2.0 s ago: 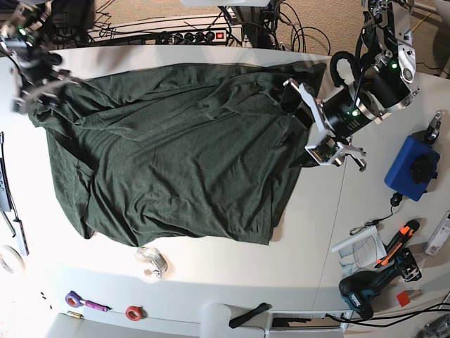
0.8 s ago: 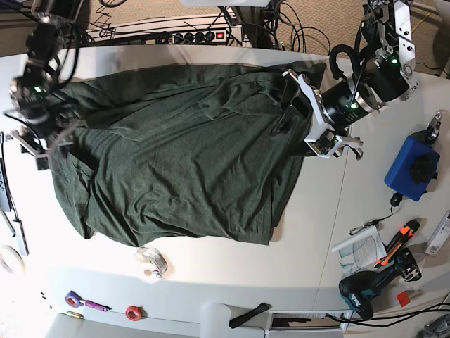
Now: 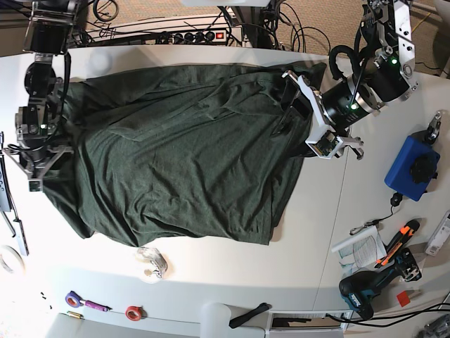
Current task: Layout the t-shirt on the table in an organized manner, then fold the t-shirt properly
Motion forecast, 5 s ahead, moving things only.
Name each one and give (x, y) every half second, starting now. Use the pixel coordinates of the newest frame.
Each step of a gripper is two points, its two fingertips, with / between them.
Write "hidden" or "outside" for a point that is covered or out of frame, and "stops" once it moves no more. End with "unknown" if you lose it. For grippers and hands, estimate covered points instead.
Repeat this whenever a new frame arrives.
robot's left gripper: (283, 158)/(266, 142) (284, 158)/(266, 142) (283, 149)/(266, 134) (283, 150)/(266, 134) (282, 148)/(264, 132) (279, 146)/(263, 129) (278, 145)/(262, 127) (295, 134)/(282, 118) (288, 152)/(274, 135) stops
robot's right gripper: (32, 167)/(31, 167) (8, 179)/(7, 178) (10, 179)/(9, 179) outside outside (7, 108)/outside (55, 123)/(42, 116) (43, 92)/(39, 82) (20, 80)/(16, 68) (28, 90)/(23, 78) (48, 113)/(44, 102)

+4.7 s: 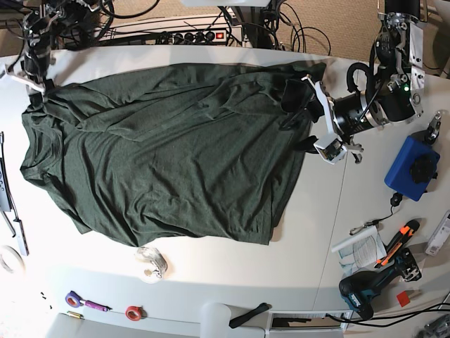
dark green t-shirt: (171, 151) (171, 151) (169, 149) (168, 149) (168, 149) (168, 149) (168, 149) (166, 147) (164, 141) (162, 137) (163, 147)
clear plastic tape dispenser: (150, 264) (150, 264) (150, 264) (150, 264) (150, 264) (150, 264) (150, 264) (150, 264) (149, 259) (146, 251) (146, 251)
robot's left gripper: (287, 151)/(274, 134) (287, 151)/(273, 134) (282, 143)/(270, 125) (296, 109)/(280, 90) (304, 79)/(282, 64) (278, 83)/(254, 71) (294, 89)/(275, 81) (279, 88)/(277, 88) (272, 85)/(271, 84) (284, 74)/(283, 73) (286, 99)/(285, 98)
robot's right gripper: (32, 97)/(29, 85) (48, 112)/(44, 102) (34, 103)/(34, 103) (36, 103)/(36, 102) (38, 104)/(38, 104) (40, 105)/(39, 104) (40, 105)/(40, 105) (46, 107)/(45, 107) (36, 91)/(35, 90) (19, 82)/(19, 81) (19, 94)/(19, 93)

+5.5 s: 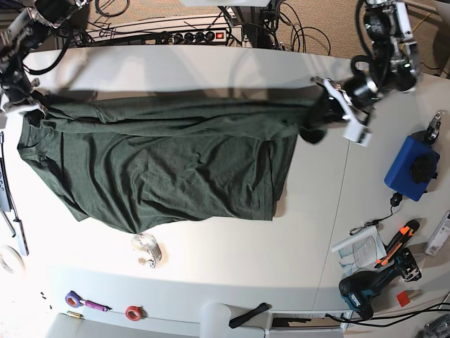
dark green t-shirt: (163, 158) (164, 156) (164, 154) (165, 154) (165, 154) (166, 148) (167, 140) (167, 133) (167, 132) stops
clear plastic tape dispenser: (146, 251) (146, 251) (146, 251) (146, 251) (146, 251) (145, 247) (144, 243) (143, 239) (143, 238) (143, 238) (142, 234)
robot's left gripper: (308, 133)/(307, 132) (287, 123)/(278, 119) (321, 148)/(307, 143) (277, 134)/(277, 134) (267, 138)/(267, 138) (286, 131)/(286, 131) (285, 115)/(285, 115) (301, 99)/(301, 99) (301, 100)/(301, 100) (310, 116)/(299, 109) (312, 123)/(300, 116)
robot's right gripper: (26, 118)/(25, 118) (29, 116)/(22, 111) (16, 139)/(3, 132) (15, 136)/(15, 136) (37, 121)/(37, 121) (39, 113)/(39, 113) (46, 97)/(46, 97) (41, 90)/(41, 90) (42, 83)/(42, 83) (46, 84)/(39, 83) (33, 78)/(24, 77)

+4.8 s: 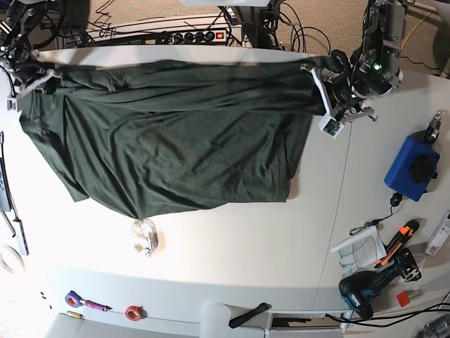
clear plastic tape dispenser: (143, 237) (139, 228) (139, 228) (139, 228) (139, 228) (139, 231) (141, 244) stops
robot's left gripper: (312, 116)/(300, 109) (307, 136)/(295, 128) (292, 172)/(279, 164) (197, 182)/(187, 173) (193, 174)/(192, 173) (192, 174)/(192, 174) (192, 174)/(192, 174) (193, 173)/(193, 173) (176, 185)/(169, 175) (240, 198)/(229, 188) (242, 198)/(232, 187)
robot's right gripper: (45, 84)/(37, 83) (25, 94)/(16, 93) (25, 164)/(16, 162) (93, 204)/(82, 206) (121, 217)/(112, 218) (115, 217)/(115, 217) (92, 249)/(91, 249) (40, 246)/(40, 246) (23, 187)/(20, 186) (26, 173)/(12, 169) (38, 190)/(30, 182)

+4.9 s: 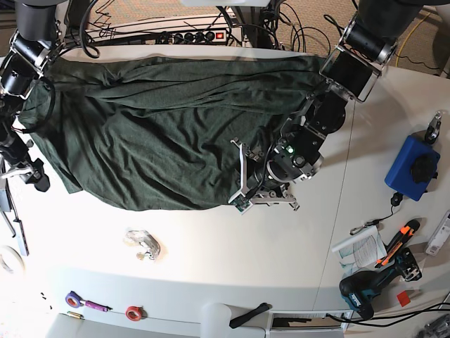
robot's left gripper: (242, 197)/(232, 187) (248, 201)/(237, 192) (282, 205)/(270, 200) (278, 210)/(264, 206) (268, 202)/(262, 201) (248, 207)/(248, 206) (273, 208)/(273, 207) (285, 176)/(284, 176) (282, 158)/(281, 157) (279, 181)/(266, 174) (259, 181)/(246, 169)
robot's right gripper: (44, 188)/(36, 181) (71, 187)/(59, 182) (46, 198)/(37, 190) (52, 186)/(40, 180) (61, 187)/(60, 187) (59, 189)/(58, 188) (35, 187)/(34, 187) (20, 194)/(19, 194) (21, 184)/(20, 184) (24, 185)/(24, 184) (26, 184)/(26, 184)

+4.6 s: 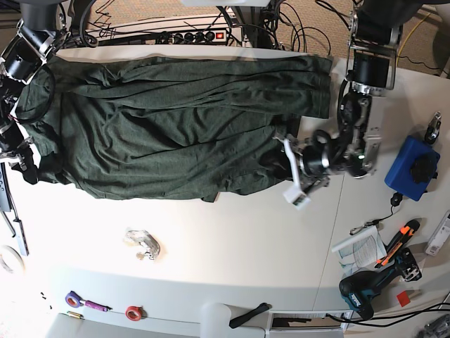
dark green t-shirt: (167, 125) (167, 125) (167, 125) (167, 126) (167, 127) (168, 128) (169, 129) (170, 124) (173, 114) (174, 109) (175, 108)
robot's left gripper: (271, 180)/(259, 172) (258, 181)/(245, 170) (264, 192)/(251, 181) (270, 189)/(257, 178) (255, 184)/(254, 183) (249, 214)/(248, 213) (273, 220)/(272, 220) (288, 206)/(287, 205) (309, 170)/(308, 169) (304, 140)/(304, 140) (306, 124)/(299, 117)
robot's right gripper: (26, 184)/(26, 184) (26, 184)/(26, 184) (26, 184)/(26, 184) (26, 184)/(26, 184) (25, 185)/(25, 185) (17, 195)/(16, 195) (17, 208)/(16, 207) (23, 203)/(22, 203) outside (5, 141)/(5, 141) (9, 137)/(1, 133)

